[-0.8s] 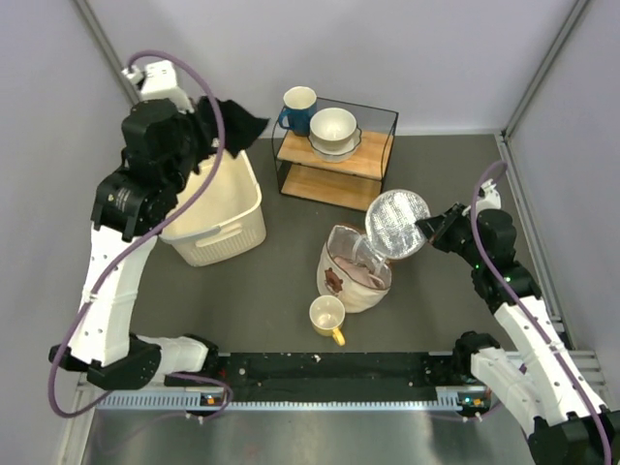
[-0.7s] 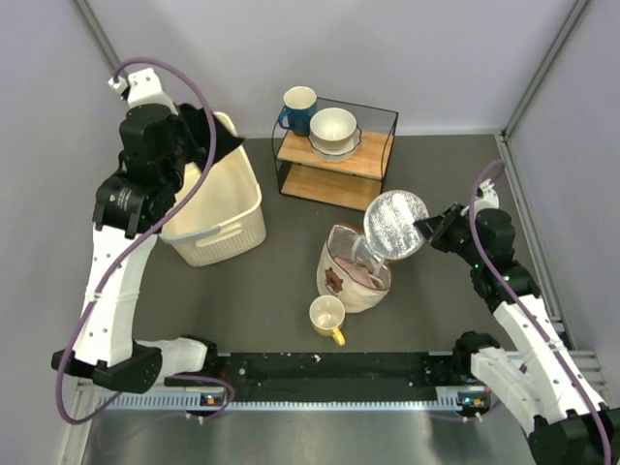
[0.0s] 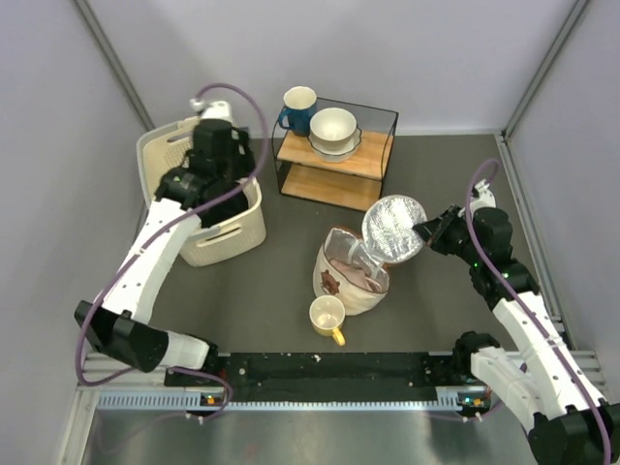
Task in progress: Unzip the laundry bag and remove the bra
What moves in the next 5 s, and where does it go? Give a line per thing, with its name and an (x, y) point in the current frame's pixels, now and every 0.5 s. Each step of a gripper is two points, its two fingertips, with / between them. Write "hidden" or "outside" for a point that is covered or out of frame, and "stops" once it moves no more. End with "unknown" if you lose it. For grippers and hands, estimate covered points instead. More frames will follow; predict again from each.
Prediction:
pink bra: (356, 276) (356, 276) (356, 278) (357, 279) (356, 276) (359, 276) (368, 272) (375, 269) (373, 268) stops
cream laundry bag with silver-lined lid: (366, 257) (368, 257) (368, 257) (368, 257) (369, 257) (373, 256) (381, 249) (386, 241) (384, 243) stops
robot's left gripper: (222, 164)/(250, 161) (347, 234)/(360, 242) (344, 278)/(361, 291) (348, 291)/(348, 291) (359, 245)/(359, 245) (356, 267)/(359, 269) (352, 274)/(367, 285) (358, 272)/(376, 286) (353, 257)/(372, 269) (349, 264)/(370, 276) (358, 272)/(358, 272)
robot's right gripper: (416, 226)/(416, 227) (419, 225)/(419, 226) (420, 226)/(420, 226) (421, 226)/(421, 226) (422, 226)/(422, 226) (425, 225)/(426, 225) (435, 211)/(436, 211) (431, 213)/(432, 213) stops

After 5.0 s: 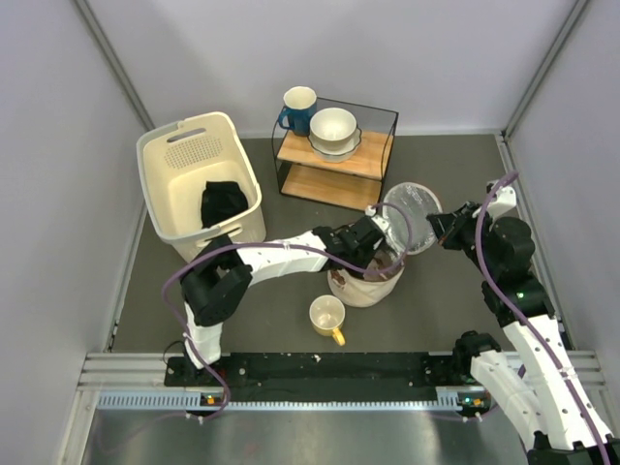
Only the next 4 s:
pink bra: (373, 264) (374, 255) (346, 198) (253, 138) (192, 179) (192, 209) stops
cream laundry bag with silver-lined lid: (381, 247) (380, 248) (384, 247) (384, 247) (381, 251) (390, 244) (418, 216) (427, 223) (429, 229)
robot's left gripper: (358, 272)/(358, 272) (369, 248)/(369, 248) (345, 206)/(345, 206) (212, 127)/(212, 127) (175, 175)/(175, 175) (164, 175)/(197, 156) (175, 187)/(209, 173) (181, 192)/(216, 180) (181, 201)/(215, 189)
robot's right gripper: (431, 214)/(431, 215) (433, 213)/(433, 214) (434, 215)/(435, 215) (434, 216)/(434, 216) (431, 219)/(431, 219) (446, 213)/(446, 214) (474, 186)/(478, 187) (473, 165)/(514, 178) (476, 191)/(518, 203)

